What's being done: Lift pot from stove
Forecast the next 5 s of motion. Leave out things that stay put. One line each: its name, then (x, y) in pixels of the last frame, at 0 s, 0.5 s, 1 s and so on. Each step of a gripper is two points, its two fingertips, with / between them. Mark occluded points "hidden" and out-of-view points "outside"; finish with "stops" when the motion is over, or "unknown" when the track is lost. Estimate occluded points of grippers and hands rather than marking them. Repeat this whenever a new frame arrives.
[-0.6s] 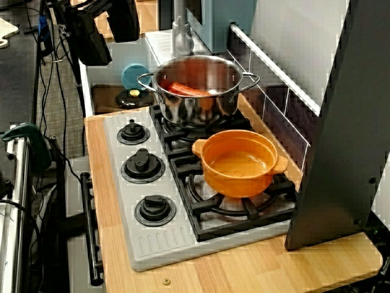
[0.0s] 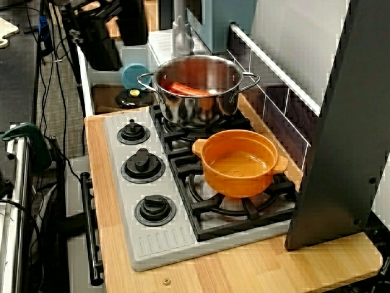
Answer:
orange pot: (239, 164) (239, 164) (239, 164) (239, 164) (239, 164) (239, 164) (239, 164) (239, 164) (239, 164) (233, 165) (224, 167)
black robot gripper: (109, 68)/(136, 43) (143, 100)/(167, 72) (177, 132)/(198, 101) (210, 164)/(228, 131) (207, 171)/(225, 137) (198, 173)/(215, 139) (202, 175)/(218, 141) (206, 178)/(220, 144) (204, 190)/(217, 156) (196, 200)/(211, 164) (191, 201)/(206, 176)

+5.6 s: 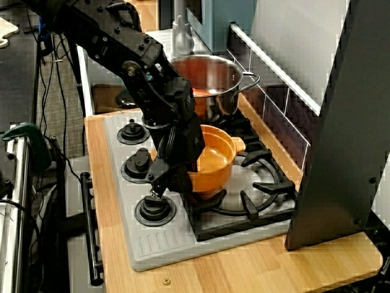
orange pot: (199, 159) (187, 135) (174, 107) (160, 72) (148, 41) (144, 30) (145, 28) (145, 27) (145, 25) (146, 19) (146, 19)
black robot gripper: (184, 191)/(192, 172) (170, 167)/(177, 145) (153, 137)/(160, 112) (133, 99)/(140, 71) (119, 65)/(126, 37) (114, 54)/(122, 25) (115, 52)/(123, 24) (116, 52)/(123, 23) (116, 49)/(123, 20) (117, 43)/(124, 14) (117, 43)/(124, 14)

